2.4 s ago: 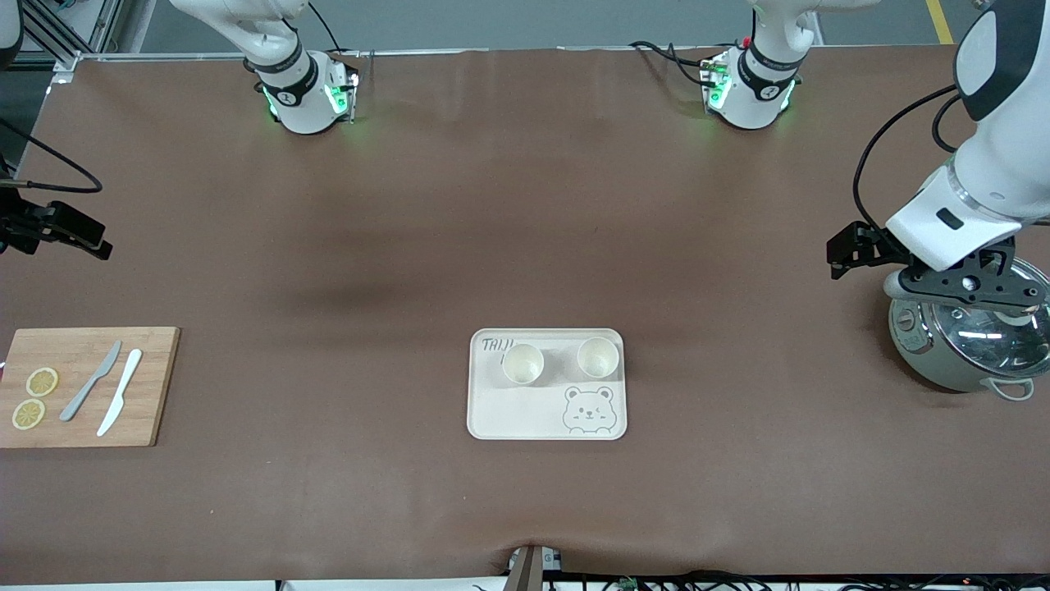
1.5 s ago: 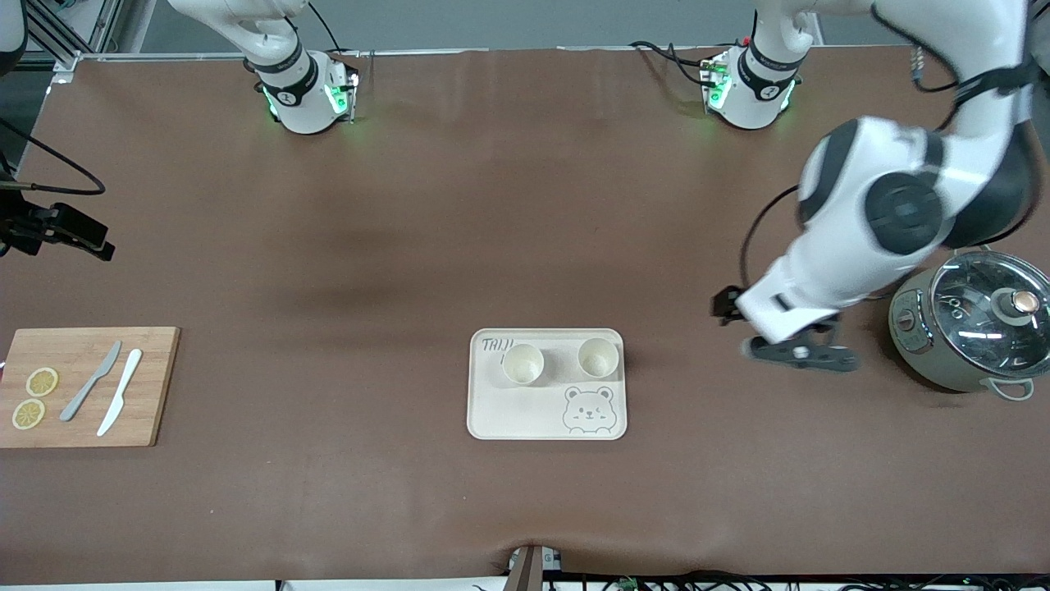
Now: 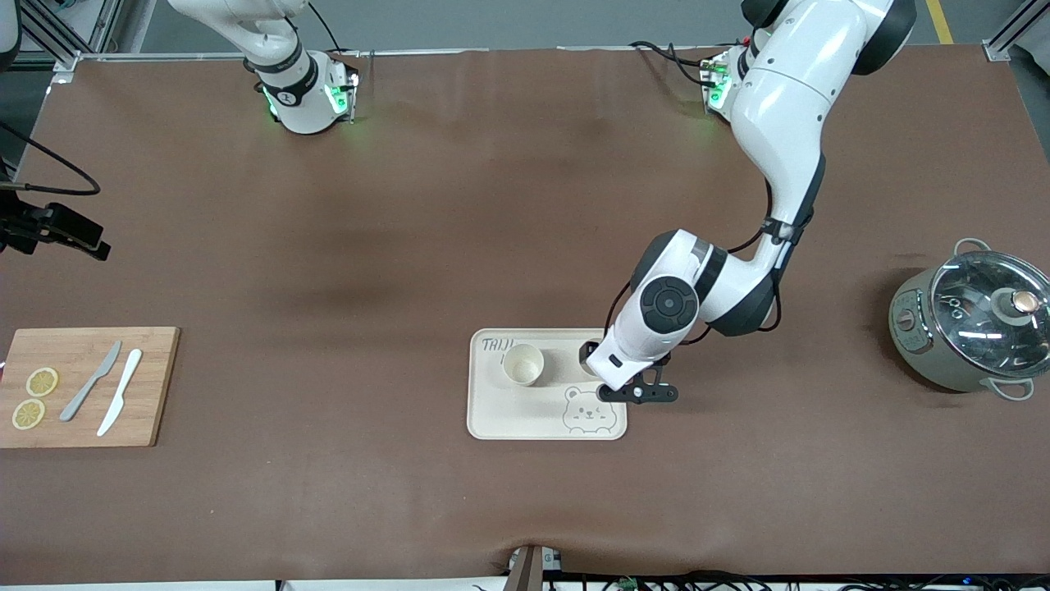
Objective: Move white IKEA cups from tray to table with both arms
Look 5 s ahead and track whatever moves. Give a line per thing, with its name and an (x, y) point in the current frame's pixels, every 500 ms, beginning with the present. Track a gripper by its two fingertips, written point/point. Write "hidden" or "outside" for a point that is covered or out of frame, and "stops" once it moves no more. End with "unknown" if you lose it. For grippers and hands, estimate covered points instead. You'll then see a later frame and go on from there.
white cup: (597, 356) (597, 356) (597, 356) (609, 358) (624, 361) (700, 330) (764, 302) (757, 304) (761, 311) (766, 316) (773, 318)
robot's left gripper: (593, 362)/(639, 362) (594, 363)/(640, 364) (589, 364)/(629, 363) (602, 367)/(611, 367) (626, 368)/(628, 367) (718, 334)/(720, 334) (780, 310)/(782, 310) (768, 313)/(770, 313) (771, 320)/(772, 320) (774, 327)/(776, 327) (784, 328)/(785, 328)
robot's right gripper: (38, 249)/(105, 254) (94, 257)/(156, 257) (261, 309)/(318, 306) (349, 348)/(403, 349) (370, 370)/(421, 372) (417, 367)/(466, 369) (445, 358)/(492, 358) (467, 349)/(513, 348) (474, 358)/(519, 357) stops

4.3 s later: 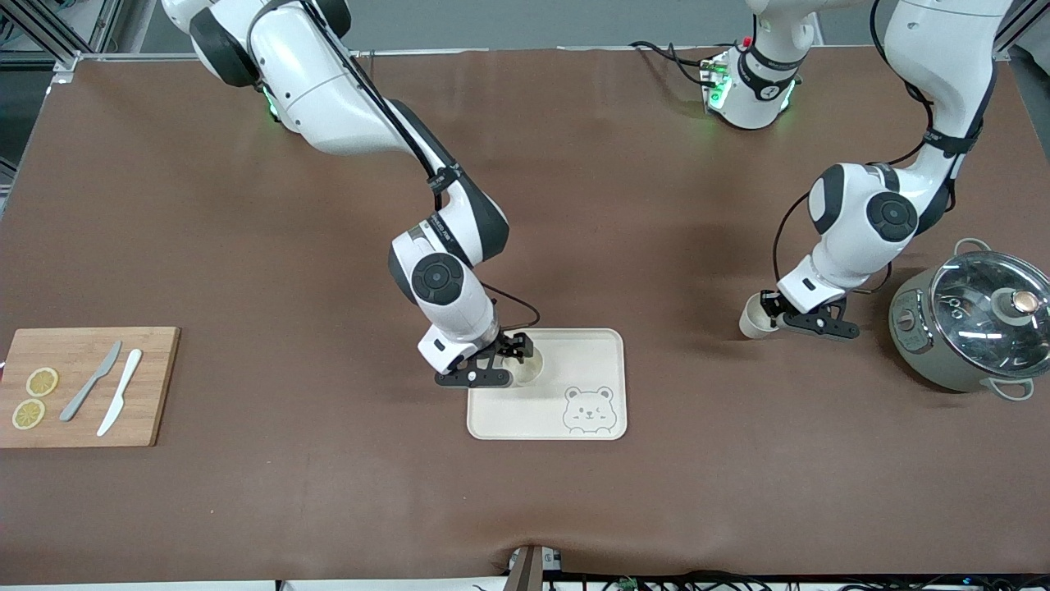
white cup: (523, 364) (523, 364) (522, 364) (517, 360) (491, 358) (336, 335) (238, 321) (223, 318) (247, 321) (259, 330) (269, 339)
robot's left gripper: (772, 324)/(774, 324) (779, 328)/(780, 328) (788, 328)/(789, 329) (790, 331)/(792, 332) (790, 332)/(792, 332) (789, 333)/(790, 333) (787, 333)/(788, 333) (775, 332)/(776, 332) (762, 328)/(784, 333) (762, 319)/(805, 327) (778, 308)/(824, 317)
robot's right gripper: (475, 359)/(519, 358) (480, 359)/(524, 358) (488, 364)/(516, 363) (505, 362)/(506, 362) (479, 362)/(480, 362) (312, 342)/(314, 342) (172, 317)/(174, 316) (219, 326)/(220, 326) (230, 327)/(232, 326) (243, 336)/(244, 336) (254, 345)/(255, 344)

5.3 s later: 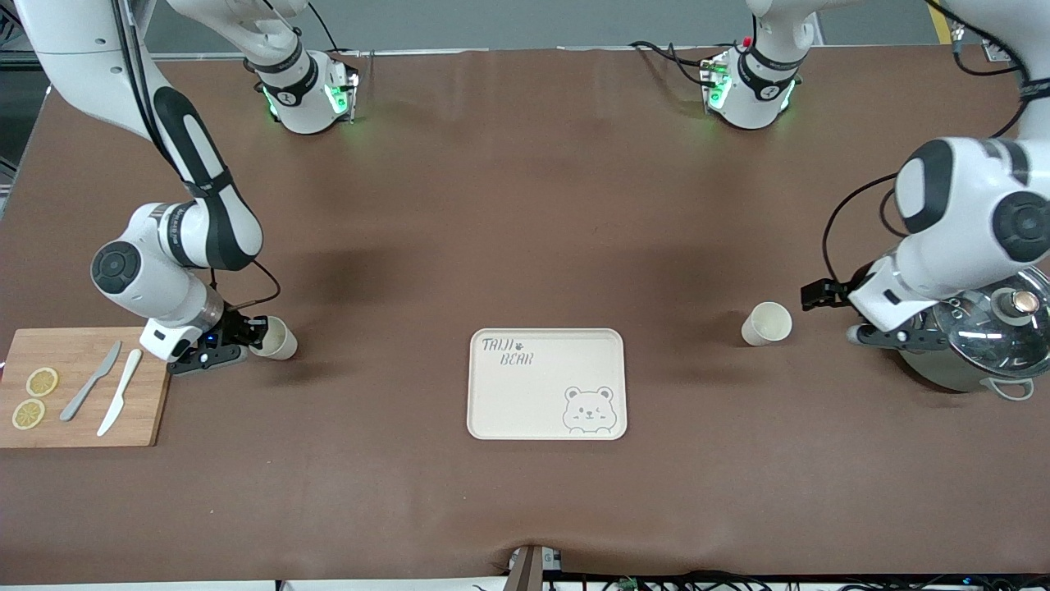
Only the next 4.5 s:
robot's left gripper: (805, 306)/(856, 311) (809, 305)/(866, 310) (814, 288)/(876, 293) (835, 278)/(903, 286) (827, 277)/(895, 286) (829, 278)/(897, 285) (843, 276)/(911, 282) stops
robot's right gripper: (255, 345)/(257, 344) (238, 351)/(263, 344) (146, 315)/(199, 301) (74, 198)/(139, 189) (75, 190)/(140, 184) (52, 185)/(121, 182) (52, 186)/(121, 183) (52, 186)/(121, 183) (42, 185)/(113, 183) (41, 185)/(112, 184)

